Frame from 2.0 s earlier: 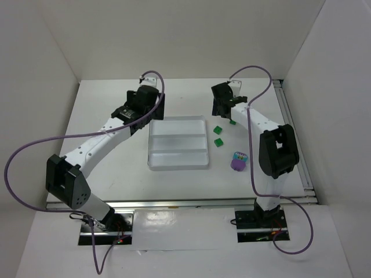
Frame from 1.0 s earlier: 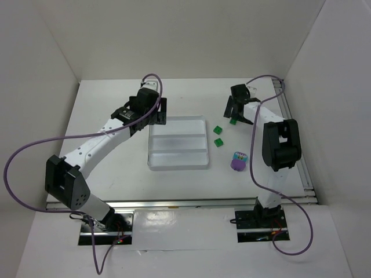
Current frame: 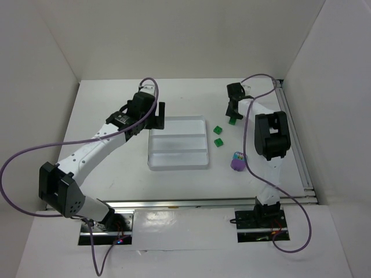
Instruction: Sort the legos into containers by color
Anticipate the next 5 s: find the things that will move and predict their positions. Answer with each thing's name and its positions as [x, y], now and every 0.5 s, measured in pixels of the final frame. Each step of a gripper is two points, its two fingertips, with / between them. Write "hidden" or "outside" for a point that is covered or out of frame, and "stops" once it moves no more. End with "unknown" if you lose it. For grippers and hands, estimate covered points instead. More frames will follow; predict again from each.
long green lego brick: [232, 120] [198, 112] [180, 122] [173, 127] stops
small square green lego brick: [217, 130] [217, 130] [217, 130] [217, 130] [217, 130] [217, 129] [211, 126] [190, 128] stops
robot's left gripper: [141, 120]/[161, 121] [131, 123]/[151, 120] [129, 122]/[149, 118] [131, 123]/[150, 119] [132, 123]/[152, 119] [133, 123]/[153, 120] [134, 124]/[154, 121] [135, 124]/[154, 121] [136, 124]/[155, 122] [138, 126]/[157, 124] [139, 126]/[158, 123]
robot's right gripper: [231, 116]/[237, 117] [194, 107]/[200, 107] [169, 118]/[182, 116] [205, 110]/[221, 113] [214, 121]/[229, 125] [216, 128]/[222, 130] [209, 118]/[216, 120] [184, 122]/[199, 123] [217, 118]/[233, 122] [214, 139]/[230, 139] [215, 143]/[226, 142]

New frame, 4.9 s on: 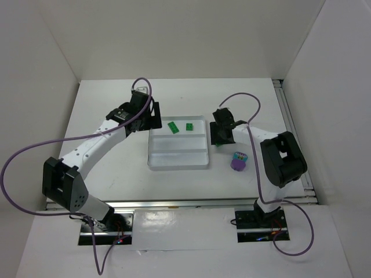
small square green lego brick: [219, 142] hidden hidden [176, 123] stops
teal printed lego piece: [240, 157] [240, 157] [240, 157] [240, 157] [240, 157] hidden hidden [227, 138] [226, 138] hidden hidden
purple rounded lego piece: [238, 165] [238, 165] [238, 165] [238, 165] [238, 165] [238, 165] [231, 159] [221, 142] stops
robot's left gripper: [139, 126]/[158, 124] [140, 125]/[160, 123] [140, 125]/[159, 123] [139, 124]/[158, 122] [142, 124]/[161, 122] [149, 125]/[168, 125] [152, 123]/[171, 123] stops
robot's right gripper: [214, 142]/[226, 142] [218, 140]/[225, 140] [195, 119]/[202, 119] [175, 117]/[191, 115] [227, 132]/[244, 139] [231, 155]/[247, 163] [223, 153]/[238, 162] [220, 133]/[234, 141] [214, 129]/[229, 136] [219, 133]/[234, 141] [217, 138]/[233, 146]

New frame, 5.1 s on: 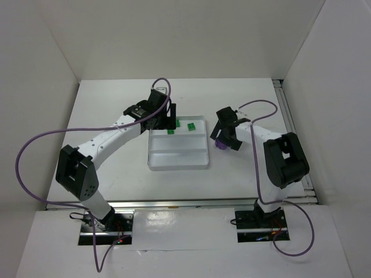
teal printed lego piece: hidden hidden [221, 120] [213, 124] [210, 125] [209, 126] [208, 125] [183, 101] [177, 94] stops
purple rounded lego piece: [221, 142] [223, 142] hidden hidden hidden [220, 131] [219, 131] [189, 108] [183, 101] stops
robot's left gripper: [153, 125]/[173, 125] [159, 120]/[178, 121] [186, 111]/[201, 110] [204, 119]/[213, 119] [205, 122]/[214, 122] [212, 128]/[218, 126] [213, 127]/[217, 126] [184, 106]/[186, 103] [178, 97]/[178, 94] stops
robot's right gripper: [216, 139]/[231, 147] [217, 139]/[230, 145] [218, 127]/[232, 128] [210, 131]/[223, 129] [209, 131]/[222, 129] [209, 132]/[221, 130] [207, 132]/[223, 129] [205, 116]/[219, 115] [195, 106]/[199, 108] [185, 101]/[187, 102] [181, 103]/[183, 104]

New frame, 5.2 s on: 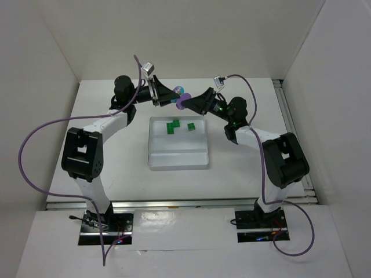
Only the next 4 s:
teal printed lego piece: [177, 94] [176, 96] [174, 96] [176, 116] [178, 136] [177, 140] [173, 143] stops
purple rounded lego piece: [184, 101] [183, 103] [197, 114] [211, 125] [216, 135] [210, 143] [199, 151] [200, 159] [200, 159]
robot's left gripper: [180, 99]/[180, 96] [177, 100]/[178, 97] [169, 94]/[171, 91] [178, 125]/[185, 126] [177, 140]/[184, 142] [170, 137]/[186, 142] [151, 113]/[170, 113] [147, 111]/[166, 110] [127, 112]/[146, 107]
robot's right gripper: [181, 102]/[182, 103] [181, 103]/[182, 104] [193, 117]/[197, 118] [212, 127]/[218, 127] [214, 138]/[221, 138] [207, 144]/[213, 143] [196, 151]/[202, 150] [191, 150]/[205, 147] [230, 120]/[248, 128]

